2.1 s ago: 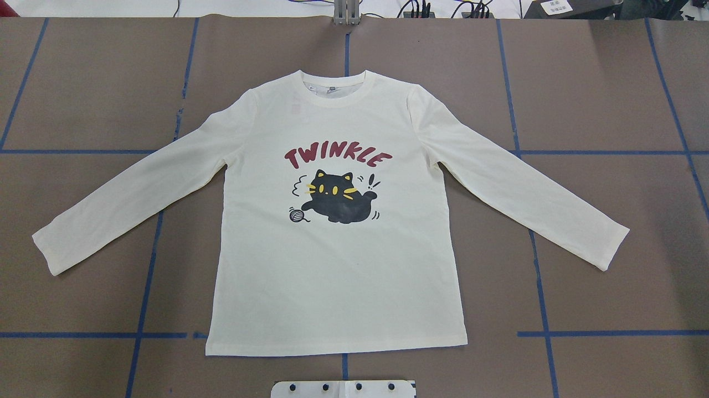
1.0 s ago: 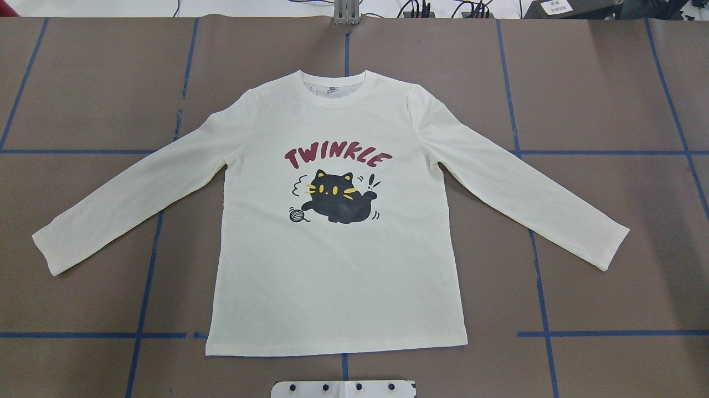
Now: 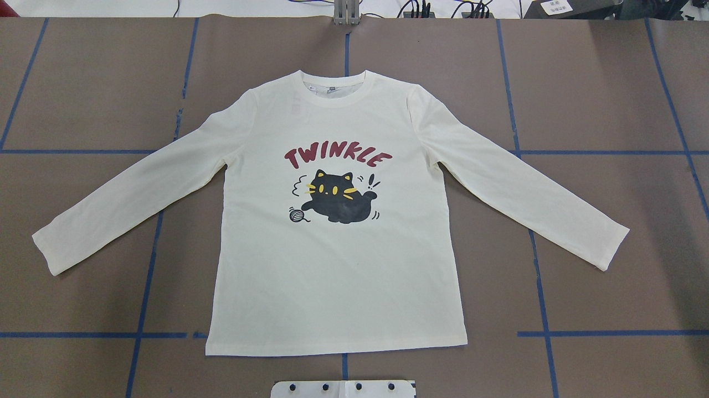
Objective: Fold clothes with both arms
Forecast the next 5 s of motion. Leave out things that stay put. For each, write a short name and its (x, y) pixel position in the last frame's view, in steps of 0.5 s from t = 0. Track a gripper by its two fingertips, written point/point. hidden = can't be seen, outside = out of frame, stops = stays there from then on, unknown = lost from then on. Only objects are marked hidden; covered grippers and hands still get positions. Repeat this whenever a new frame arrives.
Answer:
white long-sleeve cat shirt: (333, 213) (333, 213) (333, 213) (333, 213) (333, 213) (333, 213) (333, 213) (332, 213) (326, 212) (320, 209) (317, 210)
robot's right gripper: outside outside (647, 194)/(681, 198) (618, 220)/(639, 223) (617, 226)/(636, 228) (612, 225)/(631, 226) (613, 225)/(624, 226) (593, 210)/(594, 210) (516, 164)/(517, 164) (443, 80)/(443, 80) (349, 26)/(350, 26)

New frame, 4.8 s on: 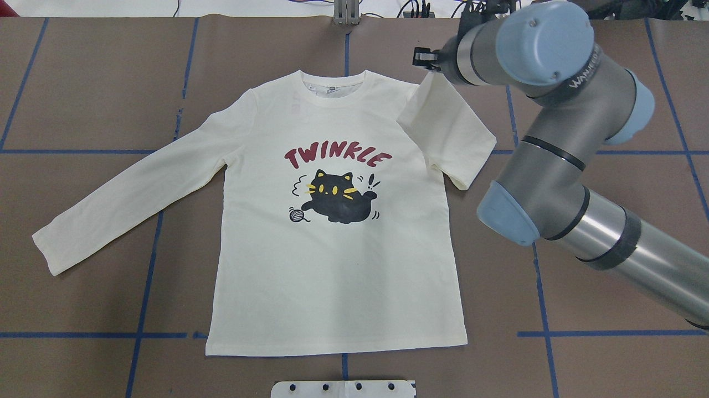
robot's left gripper: outside outside outside outside outside outside outside outside outside outside/(22, 212) (12, 228)/(44, 251)
robot's right gripper: (398, 40)/(399, 40) (300, 49)/(300, 50) (258, 107)/(258, 107) (224, 107)/(225, 107) (234, 118)/(235, 118) (225, 114)/(245, 116) (235, 78)/(282, 85) (352, 47)/(402, 50) (512, 51)/(559, 41) (644, 78)/(684, 63) (694, 102)/outside

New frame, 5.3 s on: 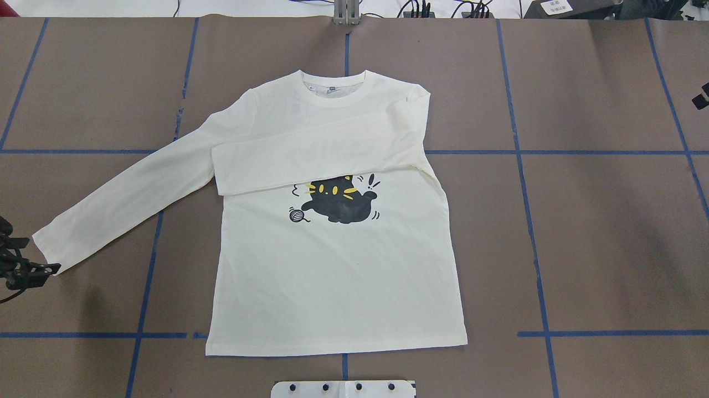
robot's left gripper: (28, 244)/(57, 268) (35, 253)/(60, 274) (38, 254)/(60, 272) (41, 255)/(62, 272) (50, 260)/(59, 267) (56, 262)/(57, 263) (46, 254)/(66, 271) (45, 253)/(68, 272) (48, 254)/(68, 271) (61, 260)/(63, 262) (75, 231)/(76, 232)
robot's right gripper: (697, 105)/outside (699, 108)/outside (701, 108)/outside (703, 109)/outside (704, 109)/outside (705, 108)/outside (705, 109)/outside (705, 109)/outside (706, 110)/outside (705, 110)/outside (708, 116)/outside

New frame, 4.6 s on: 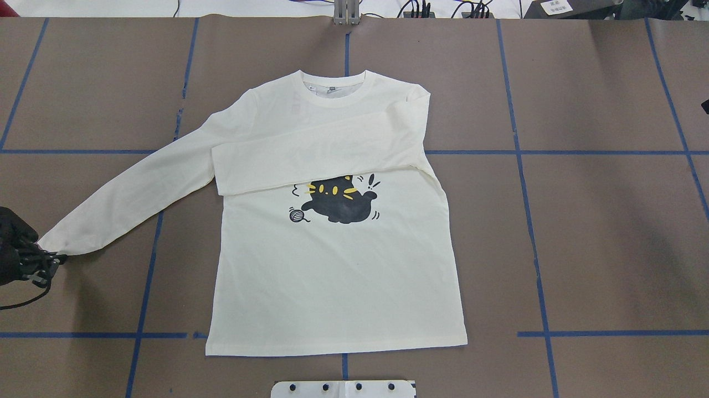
white long-sleeve cat shirt: (311, 218) (316, 217) (321, 216) (329, 216) (334, 218) stops
robot's left gripper: (63, 258)/(64, 259) (87, 209)/(89, 210) (150, 136)/(152, 137) (228, 71)/(230, 72) (332, 52)/(334, 53) (381, 111)/(383, 112) (401, 136)/(403, 137) (403, 132)/(433, 142) (365, 122)/(405, 137) (280, 115)/(318, 138) (198, 113)/(236, 136)
robot's right gripper: (706, 110)/outside outside outside outside outside outside outside outside (685, 103)/outside (560, 100)/(602, 91) (451, 122)/(497, 118)

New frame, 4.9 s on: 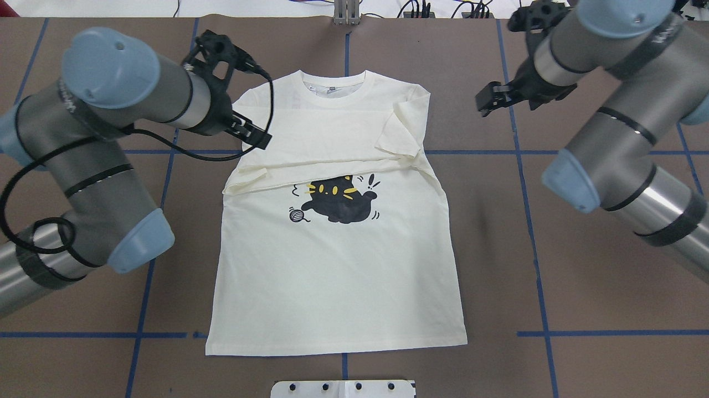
robot's left gripper: (211, 113)/(249, 137) (154, 110)/(193, 131) (123, 108)/(162, 129) stops
robot's right gripper: (466, 118)/(511, 113) (389, 136)/(433, 134) (364, 138)/(400, 133) (372, 142)/(398, 136) (370, 141)/(391, 136) (370, 142)/(390, 138) (371, 147)/(391, 142) (373, 148)/(391, 143) (377, 149)/(392, 145) (385, 145)/(385, 145) (396, 132)/(397, 132)

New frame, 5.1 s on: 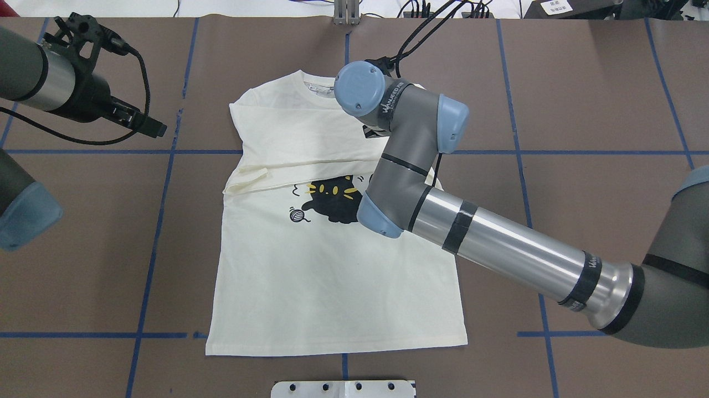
robot's left gripper: (124, 110)/(162, 131) (124, 110)/(163, 130) (126, 109)/(165, 129) (127, 111)/(169, 126) (142, 165)/(186, 171) (178, 243)/(216, 236) (206, 312)/(233, 300) (201, 336)/(228, 326) (201, 343)/(228, 334) (206, 347)/(229, 339) (208, 347)/(228, 340)
robot's right gripper: (401, 131)/(401, 131) (432, 121)/(433, 120) (424, 118)/(444, 109) (403, 117)/(444, 110) (413, 179)/(460, 186) (417, 249)/(463, 266) (420, 278)/(462, 297) stops

